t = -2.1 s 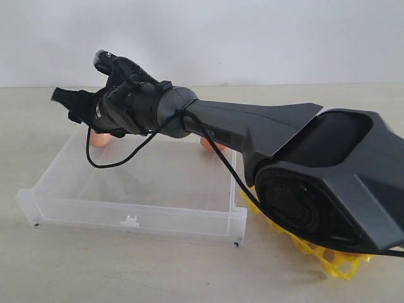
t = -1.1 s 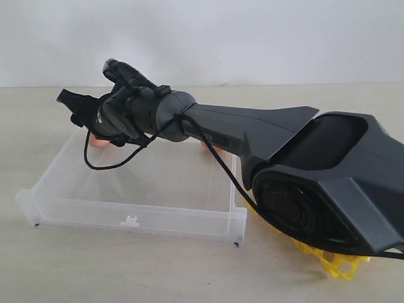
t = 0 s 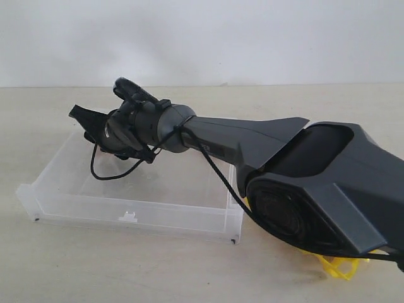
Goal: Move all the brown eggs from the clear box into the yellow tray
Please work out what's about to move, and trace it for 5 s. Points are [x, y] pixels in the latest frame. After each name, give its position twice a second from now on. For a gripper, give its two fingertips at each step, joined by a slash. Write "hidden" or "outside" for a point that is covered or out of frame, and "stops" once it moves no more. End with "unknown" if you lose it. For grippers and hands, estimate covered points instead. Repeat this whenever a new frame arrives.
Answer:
robot's right gripper: [98, 134]/[119, 147] [91, 129]/[117, 144] [95, 123]/[120, 138] [90, 117]/[116, 132] [90, 122]/[115, 136] [90, 123]/[115, 138] [95, 124]/[115, 135] [97, 121]/[116, 118] [97, 136]/[117, 115] [88, 143]/[103, 117] [90, 158]/[103, 122]

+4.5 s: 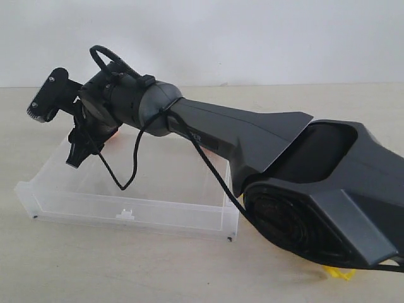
robot's right gripper: [88, 143]/[103, 117] [90, 158]/[103, 122] [86, 146]/[98, 110] [91, 154]/[104, 120] [93, 141]/[107, 108] [94, 145]/[109, 114] [101, 137]/[113, 112] [97, 135]/[112, 108] [101, 131]/[114, 110] [111, 131]/[121, 119] [112, 133]/[120, 125]

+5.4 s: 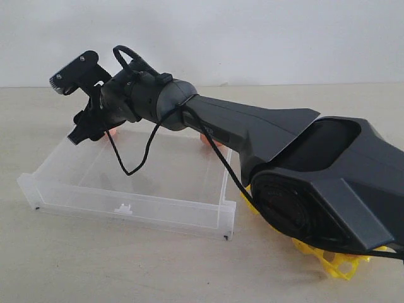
clear plastic box: [136, 175] [135, 175] [134, 174] [133, 174] [133, 174] [131, 175] [130, 175] [125, 182] [120, 193] [120, 194] [120, 190]
brown egg: [105, 128] hidden hidden hidden [102, 124] [99, 126] [97, 127] hidden hidden hidden hidden
brown egg: [213, 137] hidden hidden hidden [212, 135] hidden [207, 135] [203, 140] [198, 148] stops
robot's right gripper: [91, 126]/[117, 103] [85, 124]/[108, 105] [88, 136]/[111, 115] [92, 129]/[114, 110] [98, 134]/[115, 118] [99, 146]/[117, 132] [121, 166]/[142, 151] [88, 197]/[115, 182] [55, 215]/[86, 199] [52, 233]/[83, 213] [46, 197]/[71, 175]

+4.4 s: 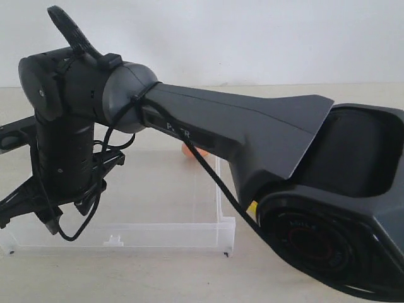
clear plastic box: [120, 194] [120, 191] [120, 188] [120, 184] [120, 184] [115, 199] stops
robot's right gripper: [50, 229]/[81, 210] [54, 209]/[79, 187] [56, 182]/[79, 160] [109, 172]/[129, 151] [83, 200]/[108, 180] [51, 222]/[80, 203] [72, 169]/[92, 147] [42, 159]/[68, 126] [42, 162]/[67, 129] [46, 161]/[72, 131] [46, 163]/[70, 136]

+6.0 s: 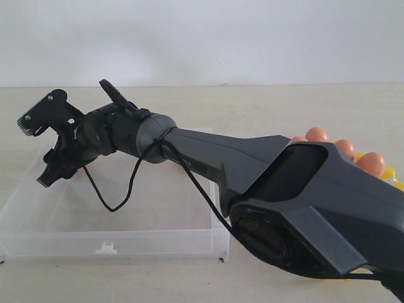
brown egg: [77, 157] [79, 156] [90, 162] [93, 168] hidden [150, 215] [139, 209] [131, 203] [129, 200] hidden [67, 181]
robot's right gripper: [54, 165]/[78, 142] [60, 165]/[79, 149] [74, 166]/[95, 149] [72, 170]/[93, 153] [105, 163]/[130, 150] [123, 180]/[147, 169] [135, 191]/[156, 181] [92, 157]/[131, 152] [114, 200]/[151, 191] [109, 204]/[128, 171] [100, 190]/[105, 154]

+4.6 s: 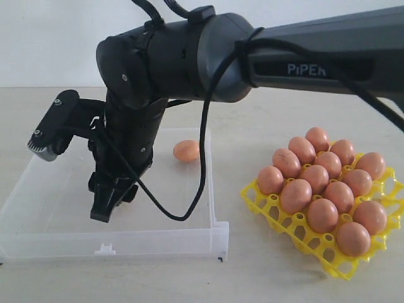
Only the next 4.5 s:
brown egg: hidden [67, 181] [55, 184] [52, 188] [51, 189] [51, 189] [50, 188] [51, 185] [59, 178] [71, 167]
robot's right gripper: [109, 204]/[123, 169] [95, 188]/[101, 152] [55, 156]/[95, 148] [17, 145]/[54, 165] [31, 165]/[56, 193] [32, 164]/[66, 199] [33, 161]/[66, 196] [23, 162]/[56, 197] [40, 136]/[77, 157] [51, 164]/[98, 159]

